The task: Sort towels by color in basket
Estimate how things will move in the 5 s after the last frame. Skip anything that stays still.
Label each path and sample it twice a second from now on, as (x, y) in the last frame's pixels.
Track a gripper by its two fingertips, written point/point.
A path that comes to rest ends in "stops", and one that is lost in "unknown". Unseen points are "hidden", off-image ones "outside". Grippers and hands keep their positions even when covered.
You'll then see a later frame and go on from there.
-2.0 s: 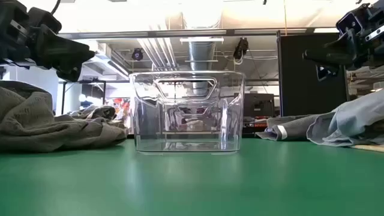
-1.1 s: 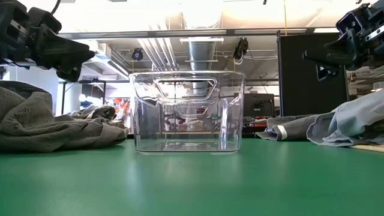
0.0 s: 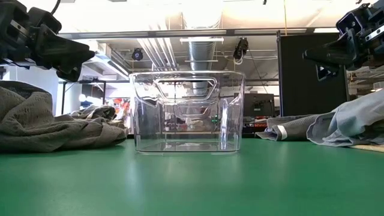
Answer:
dark gray towel: (48, 122) (48, 122) (48, 122) (48, 122) (48, 122) (52, 118) (69, 100) (87, 82) (121, 62) (150, 21) (203, 45)
robot's left gripper: (92, 53)/(88, 49) (92, 53)/(88, 49) (92, 53)/(88, 49) (91, 18)/(87, 12) (80, 80)/(80, 75) (73, 116)/(73, 113) (62, 147)/(52, 150) (74, 126)/(73, 125) (135, 14)/(134, 13) outside outside
robot's right gripper: (307, 60)/(306, 61) (307, 60)/(306, 61) (307, 60)/(306, 61) (307, 60)/(306, 61) (307, 60)/(306, 61) (307, 60)/(306, 61) (307, 60)/(306, 61) (307, 60)/(306, 61) (306, 57)/(305, 57) (304, 13)/(303, 14) outside/(277, 0)

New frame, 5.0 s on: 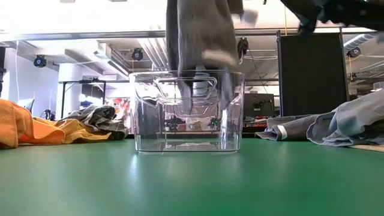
dark gray towel: (203, 45) (184, 91) (183, 97) (183, 103) (183, 109) (182, 112) (180, 112) (182, 116) (187, 116) stops
robot's left gripper: outside (194, 30)/(194, 29) (185, 64)/(184, 62) (142, 47)/(138, 39) (129, 33)/(123, 22) (123, 68)/(123, 64) (112, 82)/(111, 78) (108, 87)/(110, 84) (97, 94)/(108, 93) (95, 115)/(105, 118) (100, 112)/(100, 113)
robot's right gripper: outside/(277, 0) outside/(231, 9) (207, 24)/(207, 32) (189, 69)/(193, 76) (175, 129)/(181, 128) (231, 62)/(229, 66) (207, 76)/(205, 78) (199, 137)/(198, 135) (205, 72)/(202, 78) (223, 53)/(217, 66) (223, 53)/(215, 65)

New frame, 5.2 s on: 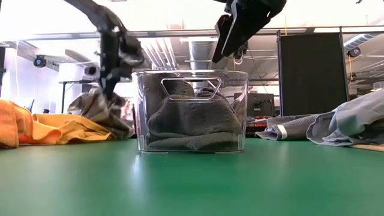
clear plastic bin: (191, 112) (191, 112) (191, 112) (191, 112) (191, 112) (191, 112) (191, 112) (191, 112) (192, 112) (194, 112) (202, 112)
dark gray towel: (190, 115) (190, 115) (190, 115) (190, 115) (190, 115) (190, 116) (190, 117) (191, 117) (192, 118) (195, 119) (203, 119)
gray plaid towel: (102, 115) (140, 41) (159, 9) (157, 22) (203, 45) (204, 56) (195, 65) (191, 70) (188, 73) (187, 76) (194, 82)
robot's left gripper: (107, 98)/(107, 98) (144, 11)/(144, 11) outside outside (185, 20)/(185, 16) (136, 64)/(134, 58) (125, 23)/(119, 10) (113, 31)/(105, 18) (108, 50)/(103, 41) (110, 51)/(106, 42) (102, 41)/(93, 28)
robot's right gripper: (223, 55)/(215, 61) (184, 1)/(188, 6) outside outside (217, 22)/(217, 22) (235, 6)/(235, 6) outside (191, 108)/(191, 108) (199, 94)/(199, 93) outside/(189, 19) (184, 107)/(185, 104)

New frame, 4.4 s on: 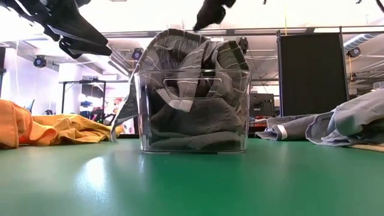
clear plastic bin: (193, 112) (201, 112) (209, 112) (217, 112) (212, 112) (207, 112) (205, 112) (205, 112) (209, 112) (215, 112) (215, 112)
dark gray towel: (193, 119) (201, 119) (209, 120) (217, 120) (212, 120) (207, 120) (205, 120) (205, 120) (209, 120) (215, 120) (215, 120)
gray plaid towel: (186, 75) (193, 81) (200, 87) (207, 93) (205, 94) (202, 94) (201, 94) (203, 98) (206, 100) (209, 99) (209, 99)
robot's left gripper: (110, 52)/(106, 43) (106, 45)/(99, 33) (96, 40)/(86, 26) (111, 70)/(106, 59) (126, 111)/(126, 108) (160, 88)/(162, 85) (182, 80)/(184, 76) (200, 99)/(202, 98) (165, 64)/(163, 57) (144, 46)/(137, 33) (144, 46)/(136, 35)
robot's right gripper: (196, 18)/(194, 29) (182, 84)/(182, 85) (189, 133)/(190, 127) (213, 40)/(213, 45) (213, 107)/(213, 104) (202, 112)/(203, 108) (201, 44)/(203, 49) (203, 94)/(207, 94) (205, 128)/(208, 124) (235, 63)/(234, 66) (353, 98)/(335, 100)

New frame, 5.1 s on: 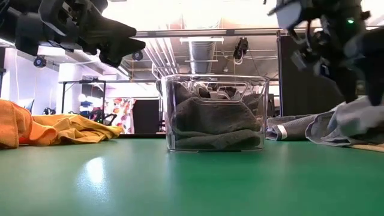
clear plastic bin: (215, 112) (215, 112) (215, 112) (215, 112) (215, 112) (222, 112) (223, 112) (224, 112) (223, 112) (212, 112) (212, 112)
dark gray towel: (215, 120) (215, 120) (215, 120) (215, 120) (215, 126) (221, 127) (223, 127) (224, 128) (222, 129) (213, 129) (213, 129)
gray plaid towel: (209, 99) (209, 99) (209, 99) (209, 99) (209, 104) (215, 105) (216, 105) (217, 107) (216, 110) (208, 109) (208, 109)
light gray towel: (355, 122) (331, 100) (308, 78) (239, 55) (213, 94) (220, 88) (221, 88) (222, 95) (221, 109) (212, 102) (211, 106)
robot's left gripper: (144, 44)/(136, 32) (146, 34)/(139, 25) (146, 35)/(139, 25) (145, 28)/(137, 17) (144, 31)/(134, 18) (143, 36)/(133, 24) (143, 37)/(133, 25) stops
robot's right gripper: (375, 105)/(354, 106) (366, 123)/(354, 122) (284, 52)/(284, 52) (232, 28)/(232, 28) (199, 104)/(199, 104) (217, 88)/(209, 92) (244, 56)/(223, 59) (221, 101)/(220, 101) (223, 133)/(223, 133) (212, 79)/(201, 80) (197, 113)/(191, 114)

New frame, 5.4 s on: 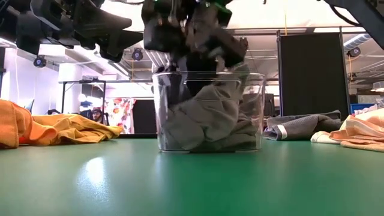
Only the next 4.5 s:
clear plastic bin: (209, 112) (209, 112) (171, 111) (169, 111) (170, 111) (170, 111) (170, 111) (178, 111) (208, 111) (208, 111)
dark gray towel: (211, 130) (211, 130) (174, 130) (173, 130) (175, 130) (175, 130) (175, 130) (182, 130) (211, 130) (211, 130)
gray plaid towel: (207, 110) (207, 110) (179, 110) (176, 109) (176, 108) (176, 108) (176, 108) (182, 108) (206, 108) (206, 108)
light gray towel: (206, 111) (205, 109) (164, 115) (165, 111) (168, 109) (168, 109) (168, 109) (175, 109) (204, 110) (204, 110)
gray waffle towel with tag: (299, 127) (299, 127) (299, 127) (299, 127) (299, 127) (299, 127) (295, 125) (271, 103) (229, 54) (220, 40)
robot's left gripper: (142, 35)/(132, 23) (142, 35)/(132, 23) (142, 32)/(131, 20) (132, 73)/(120, 64) (124, 101)/(115, 91) (135, 68)/(125, 57) (121, 111)/(120, 108) (144, 123)/(144, 119) (134, 117)/(135, 114) (153, 36)/(156, 30)
robot's right gripper: (180, 112)/(173, 114) (229, 82)/(215, 89) (173, 120)/(165, 120) (208, 76)/(198, 81) (278, 110)/(276, 107) (295, 139)/(296, 134) (295, 138)/(294, 138) (259, 65)/(259, 65) outside outside

